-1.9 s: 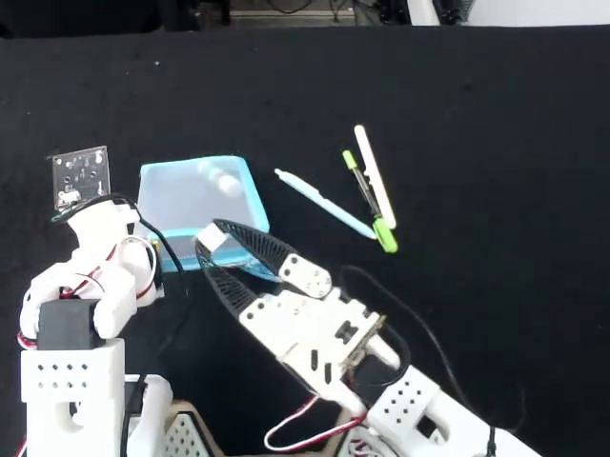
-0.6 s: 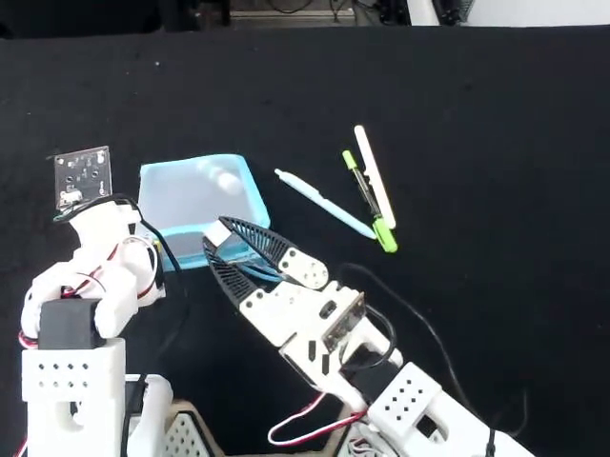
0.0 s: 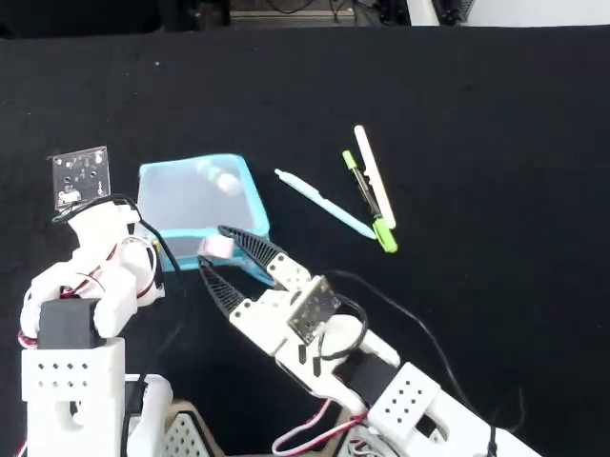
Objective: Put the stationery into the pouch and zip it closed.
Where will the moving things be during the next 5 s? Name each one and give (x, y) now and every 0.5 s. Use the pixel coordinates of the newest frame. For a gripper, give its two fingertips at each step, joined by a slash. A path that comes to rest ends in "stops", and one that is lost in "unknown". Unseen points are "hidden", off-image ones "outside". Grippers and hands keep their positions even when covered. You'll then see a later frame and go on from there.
blue mesh zipper pouch: (202, 210) (201, 211) (201, 211) (201, 210) (200, 210) (193, 219) (177, 205) (173, 192) (195, 193) (211, 199) (210, 202)
pink and white eraser: (216, 248) (270, 313) (303, 349) stops
left gripper: (145, 246)/(151, 243) (145, 246)/(151, 243) (145, 246)/(151, 243) (145, 245)/(150, 242) (143, 243)/(149, 240) (135, 240)/(140, 237) (116, 226)/(121, 223) (110, 209)/(116, 206) (129, 197)/(135, 194) (148, 198)/(154, 195) (150, 204)/(156, 201)
right gripper: (199, 256)/(219, 227) (213, 248)/(237, 218) (257, 260)/(280, 237) (303, 305)/(324, 286) (310, 343)/(322, 320) (309, 350)/(323, 324) (308, 354)/(322, 328) (304, 362)/(318, 335) stops

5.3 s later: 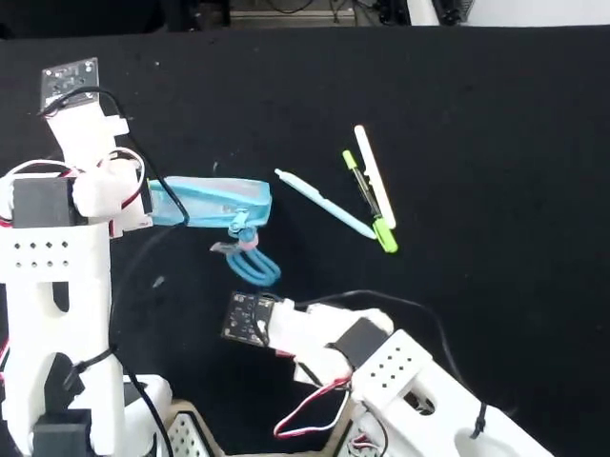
pink and white eraser: (303, 349) (308, 345) (340, 333) (360, 326) (360, 327) (360, 327) (374, 328) (381, 328) (387, 330) (362, 275) (287, 238)
right gripper: (302, 364)/(314, 337) (322, 354)/(330, 331) (353, 346)/(361, 323) (372, 342)/(380, 318) (351, 340)/(362, 314) (344, 335)/(355, 312) (358, 329)/(370, 311) (366, 327)/(378, 310) (371, 326)/(384, 311) (338, 267)/(353, 253) (261, 228)/(279, 210)

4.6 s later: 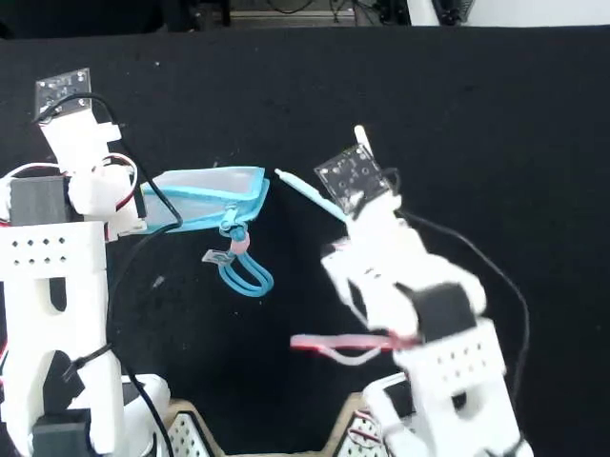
blue mesh zipper pouch: (202, 199) (209, 199) (214, 198) (216, 202) (216, 203) (216, 198) stops
pink and white eraser: (356, 261) (270, 232) (221, 211) (214, 210) (218, 216) (233, 232) (225, 276) (212, 326) (207, 347) (202, 345) (199, 345)
left gripper: (141, 209)/(147, 207) (151, 209)/(156, 207) (156, 209)/(162, 207) stops
right gripper: (329, 252)/(345, 238) (244, 222)/(262, 203) (200, 204)/(218, 184) (196, 208)/(214, 188) (199, 215)/(218, 194) (206, 233)/(231, 202) (217, 278)/(239, 246) (229, 330)/(246, 300) (232, 357)/(245, 329) (223, 361)/(235, 334) (216, 360)/(226, 335)

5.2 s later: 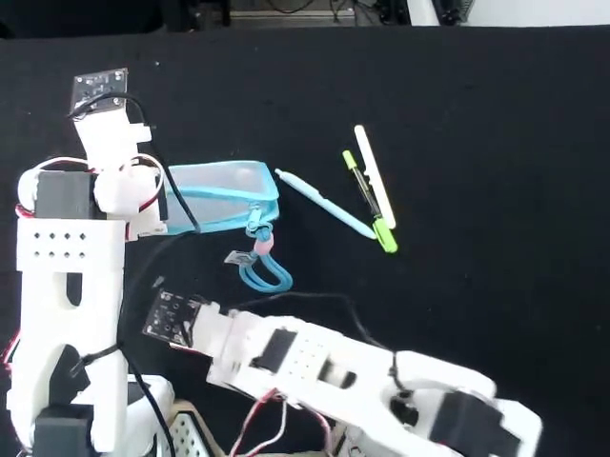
pink and white eraser: (198, 345) (235, 338) (269, 335) (275, 336) hidden hidden hidden (241, 233) (219, 215) (209, 211) (199, 202)
right gripper: (214, 360)/(224, 335) (247, 352)/(256, 330) (271, 348)/(281, 325) (265, 346)/(276, 324) (257, 342)/(268, 322) (257, 329)/(268, 311) (244, 287)/(258, 269) (213, 227)/(232, 207) (198, 212)/(218, 192) (190, 210)/(210, 190) (179, 201)/(198, 181)

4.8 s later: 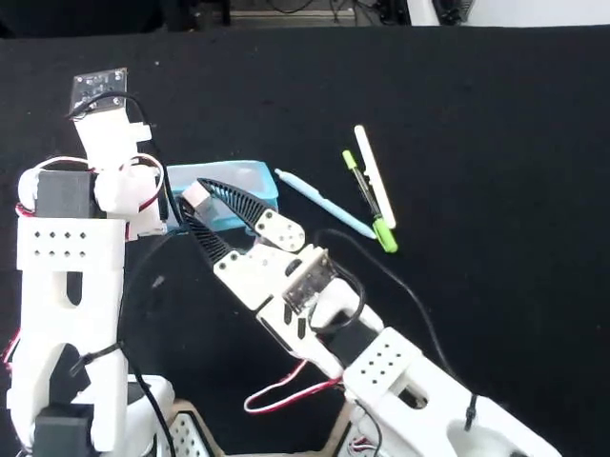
pink and white eraser: (197, 197) (202, 209) hidden hidden hidden hidden hidden hidden hidden hidden hidden
light blue pen: (325, 204) (325, 204) (325, 204) (325, 204) (325, 204) (325, 204) (325, 204) (331, 208) (347, 218) (363, 229) (367, 247)
right gripper: (179, 198)/(198, 178) (179, 205)/(198, 186) (190, 231)/(209, 200) (256, 201)/(277, 179) (318, 167)/(342, 156) (314, 180)/(336, 167) (310, 193)/(330, 178) (313, 204)/(331, 189) (329, 212)/(344, 199) (344, 220)/(356, 210) (346, 235)/(357, 225)

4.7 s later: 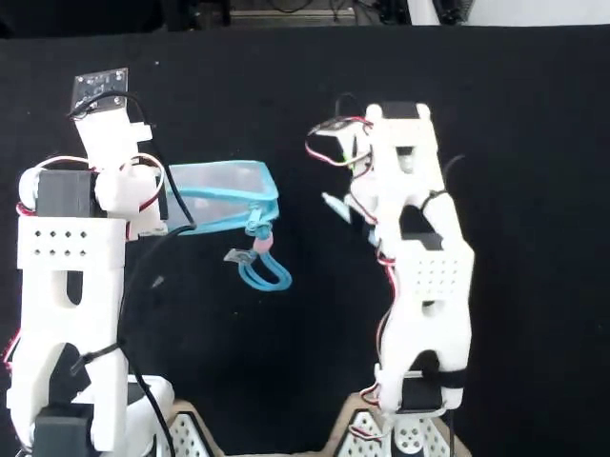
light blue pen: (369, 233) (366, 256) (363, 278) (362, 288) (365, 292) (370, 304) (376, 315) (361, 301) (333, 269) (305, 239) (274, 218)
right gripper: (351, 224)/(361, 214) (344, 242)/(354, 233) (336, 261)/(347, 252) (333, 266)/(343, 257) (334, 267)/(345, 257) (340, 274)/(351, 265) (346, 282)/(357, 273) (334, 266)/(346, 255) (309, 236)/(324, 221) (286, 209)/(303, 191) (267, 195)/(283, 178)

